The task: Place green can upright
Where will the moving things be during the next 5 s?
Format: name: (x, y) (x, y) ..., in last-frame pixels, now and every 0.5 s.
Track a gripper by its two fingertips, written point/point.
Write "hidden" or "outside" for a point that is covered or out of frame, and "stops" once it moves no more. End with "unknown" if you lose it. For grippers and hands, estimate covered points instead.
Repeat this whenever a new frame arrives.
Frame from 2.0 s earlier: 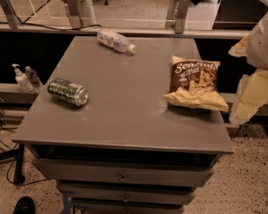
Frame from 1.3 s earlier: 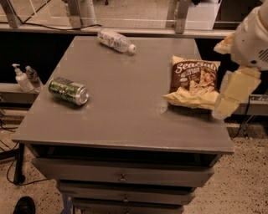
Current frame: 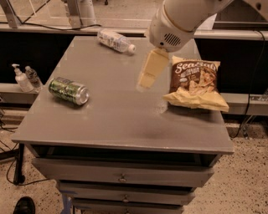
green can: (69, 91) (69, 91) (69, 91) (69, 91) (69, 91) (69, 91) (69, 91) (69, 91) (69, 91) (68, 89) (67, 81)
robot gripper: (141, 89)/(145, 34) (129, 89)/(136, 35) (102, 85)/(113, 35) (82, 88)/(97, 40) (63, 91)/(81, 44) (50, 95)/(71, 49) (48, 101)/(71, 55) (47, 105)/(75, 62) (51, 108)/(74, 70) (56, 99)/(68, 78) (55, 91)/(67, 70)

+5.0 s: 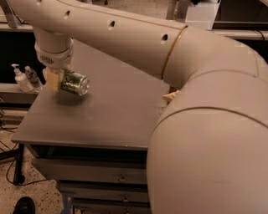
green can: (67, 81) (68, 70) (69, 60) (69, 52) (70, 48) (70, 53) (70, 59) (65, 64) (62, 69) (62, 75) (60, 79)
robot gripper: (55, 91)/(67, 70) (54, 78)/(66, 59) (53, 67)/(64, 48) (52, 56)/(62, 37) (54, 50)/(63, 32) (54, 52)/(64, 34) (53, 57)/(64, 39) (49, 62)/(62, 43) (45, 68)/(59, 48) (46, 73)/(61, 55) (44, 77)/(60, 59)

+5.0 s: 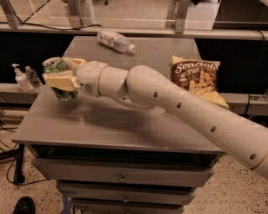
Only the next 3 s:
green can: (60, 79) (60, 83) (62, 86) (66, 90) stops
robot gripper: (44, 77)/(60, 59) (43, 81)/(60, 63) (42, 86)/(63, 64) (39, 91)/(69, 63) (38, 101)/(80, 60) (49, 96)/(92, 53) (77, 84)/(121, 38)

